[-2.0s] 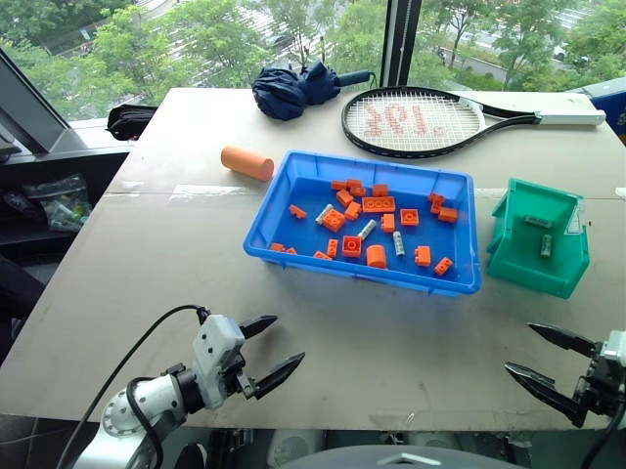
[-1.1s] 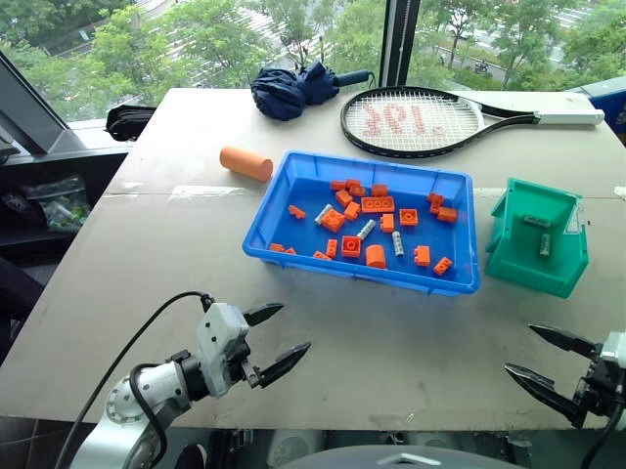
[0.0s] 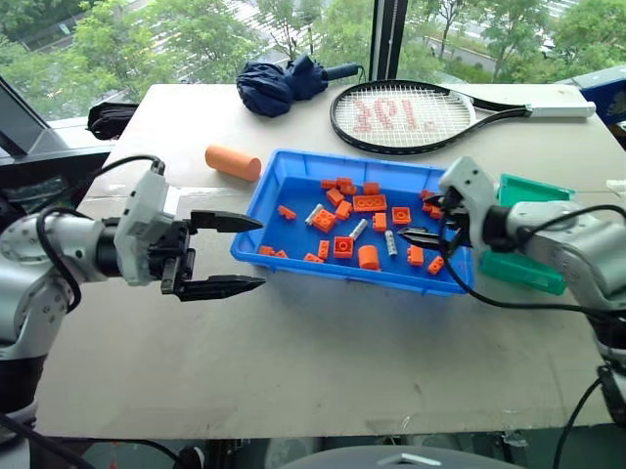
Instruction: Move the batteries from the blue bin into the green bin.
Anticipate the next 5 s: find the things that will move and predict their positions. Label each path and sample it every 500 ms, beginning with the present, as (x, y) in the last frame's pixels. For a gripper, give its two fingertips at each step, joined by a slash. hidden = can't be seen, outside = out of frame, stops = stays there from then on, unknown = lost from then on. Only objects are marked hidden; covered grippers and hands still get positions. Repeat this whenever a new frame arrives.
grey battery: (390, 243) (392, 240) (407, 229) (474, 190) (541, 214) (511, 246) hidden hidden hidden (516, 247) (516, 247)
grey battery: (358, 230) (359, 229) (360, 228) (363, 228) hidden (352, 228) (352, 228) (353, 227) (364, 218) (439, 188) (513, 181)
left gripper: (264, 226)/(266, 280) (258, 212)/(257, 271) (268, 202)/(268, 261) (312, 173)/(321, 232) (389, 154)/(396, 219) (257, 160)/(273, 209) (237, 179)/(254, 230) (227, 191)/(246, 241) (244, 187)/(261, 240) (317, 164)/(329, 222) (350, 146)/(362, 203)
right gripper: (422, 199)/(397, 232) (395, 225)/(378, 251) (405, 225)/(401, 235) (471, 194)/(464, 204) (544, 210)/(536, 220) (426, 166)/(401, 199) (366, 207)/(358, 233) (357, 220)/(348, 239) (363, 214)/(357, 225) (434, 183)/(430, 191) (509, 178)/(503, 184)

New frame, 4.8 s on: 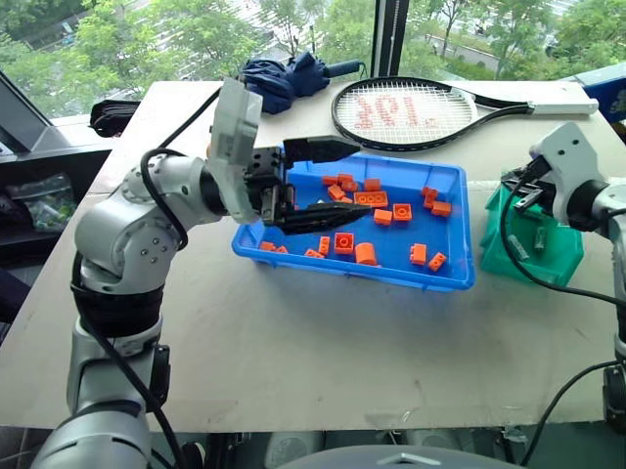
grey battery: (315, 210) (311, 211) (313, 210) (314, 210) (311, 206) (306, 208) (302, 211) (336, 195) (382, 231) (396, 249) (394, 251)
orange square brick: (325, 217) (321, 218) (323, 217) (324, 217) (333, 220) (335, 221) (335, 221) (337, 221) (337, 221) (333, 221) (331, 221)
left gripper: (361, 148)/(372, 208) (332, 144)/(348, 196) (259, 161)/(284, 202) (272, 174)/(297, 206) (302, 184)/(317, 211) (314, 195)/(323, 210) (319, 200)/(326, 208) (355, 179)/(361, 188) (398, 201)/(404, 228) (388, 177)/(395, 214) (326, 188)/(328, 232)
right gripper: (506, 175)/(501, 181) (515, 181)/(506, 188) (426, 162)/(407, 175) (400, 169)/(372, 199) (404, 191)/(372, 226) (414, 199)/(380, 232) (420, 201)/(385, 234) (454, 207)/(417, 237) (470, 218)/(431, 248) (459, 220)/(425, 250) (426, 224)/(407, 257)

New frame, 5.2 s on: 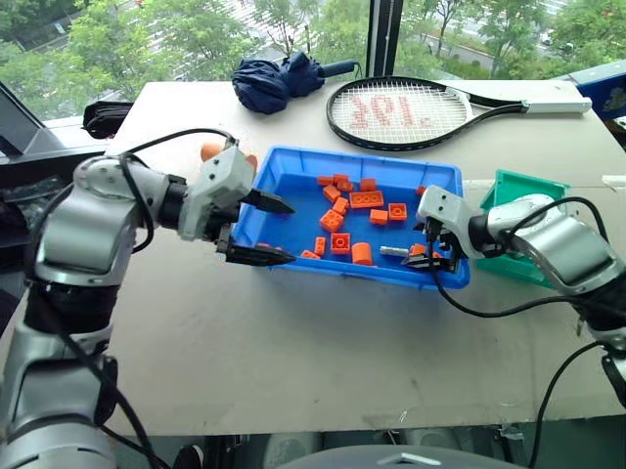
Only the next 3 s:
grey battery: (394, 251) (395, 248) (417, 214) (518, 175) (549, 197) (532, 229) (533, 229)
left gripper: (295, 211)/(296, 258) (291, 215)/(294, 267) (315, 198)/(317, 256) (361, 161)/(364, 223) (366, 156)/(377, 210) (342, 181)/(356, 232) (312, 246)/(331, 290)
right gripper: (413, 228)/(401, 262) (394, 235)/(388, 254) (417, 208)/(413, 219) (518, 170)/(510, 181) (547, 186)/(536, 199) (540, 199)/(501, 230) (507, 269)/(479, 306)

